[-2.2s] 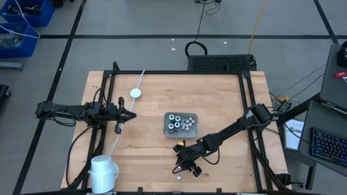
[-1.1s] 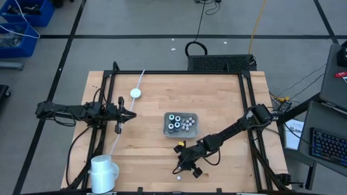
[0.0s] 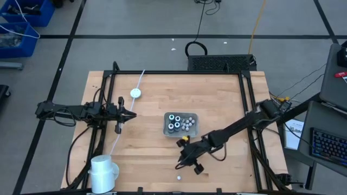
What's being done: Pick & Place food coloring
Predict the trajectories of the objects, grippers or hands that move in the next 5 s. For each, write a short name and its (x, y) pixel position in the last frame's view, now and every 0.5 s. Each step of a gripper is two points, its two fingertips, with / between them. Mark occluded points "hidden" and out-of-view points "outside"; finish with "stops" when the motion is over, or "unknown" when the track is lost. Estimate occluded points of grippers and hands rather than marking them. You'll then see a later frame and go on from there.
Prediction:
small red food coloring bottle: (181, 164) (192, 150) (207, 134) (215, 127) (214, 124) (206, 122) (191, 123) (188, 127) stops
robot's right gripper: (179, 165)/(178, 163) (191, 151)/(190, 149) (207, 135)/(207, 133) (216, 127)/(216, 125) (216, 123)/(215, 121) (210, 121)/(210, 119) (188, 126)/(188, 124) (188, 126)/(188, 124) stops

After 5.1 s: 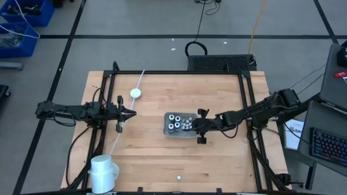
robot's left gripper: (137, 112)/(137, 114) (137, 112)/(137, 114) (137, 112)/(137, 114) (137, 112)/(137, 114) (137, 112)/(137, 114) (137, 112)/(137, 114) (141, 113)/(141, 115) (171, 143)/(171, 145) (181, 165)/(176, 173) (182, 174)/(175, 183) (185, 174)/(180, 184)
robot's right gripper: (190, 128)/(190, 126) (190, 130)/(189, 128) (189, 129)/(189, 126) (191, 127)/(191, 124) (210, 116)/(210, 116) (217, 115)/(217, 115) stops

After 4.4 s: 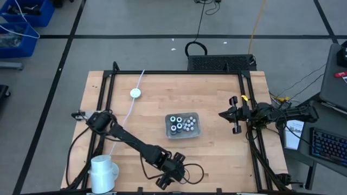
small white-capped food coloring bottle: hidden hidden hidden hidden hidden hidden hidden (160, 130) (166, 116) hidden hidden
robot's left gripper: (181, 172)/(175, 182) (185, 175)/(179, 185) (185, 175)/(180, 185) (183, 173)/(178, 183) (183, 174)/(178, 183) (181, 178)/(179, 181) (178, 170)/(176, 172) (164, 136)/(163, 139) (162, 112)/(162, 114) (189, 116)/(189, 118) (196, 124)/(196, 126)

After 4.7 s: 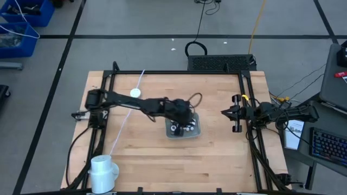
robot's left gripper: (194, 122)/(194, 124) (196, 124)/(196, 126) (195, 124)/(195, 126) (195, 126)/(195, 128) (194, 127)/(194, 129) (196, 126)/(195, 129) (199, 122)/(197, 127) (176, 133)/(176, 133) (165, 151)/(165, 151) (171, 144)/(171, 144) (173, 136)/(173, 136)
robot's right gripper: (220, 113)/(220, 113) (219, 113)/(219, 113) (219, 113)/(219, 113) (219, 113)/(219, 113) (219, 113)/(219, 113) (219, 113)/(219, 113) (219, 113)/(219, 113) (217, 115)/(217, 115) (213, 120)/(213, 120) (210, 121)/(210, 121) (208, 122)/(208, 122)

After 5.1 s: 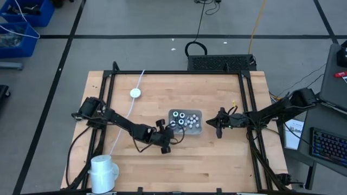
small red food coloring bottle: (190, 127) (190, 123) (190, 120) (189, 119) (188, 119) (187, 119) (187, 119) (187, 119) stops
small white-capped food coloring bottle: (197, 126) (197, 123) (196, 119) (196, 118) (195, 119) (194, 119) (194, 119) (194, 118) (194, 116) stops
gray tray of bottles: (185, 122) (185, 118) (184, 115) (184, 114) (183, 113) stops
robot's left gripper: (173, 135)/(173, 135) (176, 131)/(176, 131) (177, 129)/(177, 129) (177, 131)/(177, 132) (166, 129)/(166, 129) (149, 111)/(149, 111) (152, 111)/(152, 111) (153, 111)/(153, 111) (153, 113)/(153, 113) (151, 116)/(151, 116) (140, 107)/(140, 107)
robot's right gripper: (207, 122)/(207, 122) (204, 122)/(204, 122) (199, 116)/(199, 116) (197, 115)/(197, 115) (200, 115)/(200, 115) (204, 117)/(204, 117) (191, 138)/(191, 138) (190, 127)/(190, 127) (191, 123)/(191, 123) (197, 124)/(197, 124) (212, 114)/(212, 114)

